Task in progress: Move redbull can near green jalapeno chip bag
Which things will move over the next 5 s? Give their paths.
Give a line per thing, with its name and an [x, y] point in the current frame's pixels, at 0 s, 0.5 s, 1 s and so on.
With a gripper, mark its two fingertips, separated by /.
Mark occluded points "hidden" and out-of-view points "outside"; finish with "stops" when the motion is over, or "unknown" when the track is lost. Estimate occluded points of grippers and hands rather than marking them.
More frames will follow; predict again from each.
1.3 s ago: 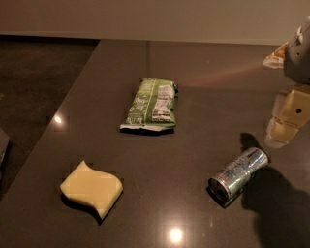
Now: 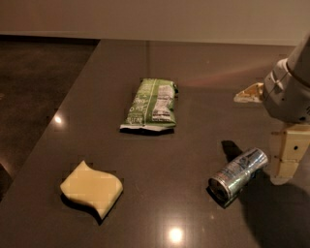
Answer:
silver redbull can: [238, 174] [238, 174] [238, 174] [238, 174] [235, 172] [230, 160] [219, 146] [209, 137] [203, 133] [199, 130] [197, 128]
robot gripper: [235, 99]/[278, 182] [224, 117]/[271, 199] [220, 130]/[264, 208] [221, 145]/[253, 203] [225, 156]/[239, 186] [218, 146]/[231, 171] [207, 134]/[219, 156] [198, 126]/[208, 147] [193, 122]/[202, 142] [189, 119]/[198, 138] [186, 109]/[200, 144]

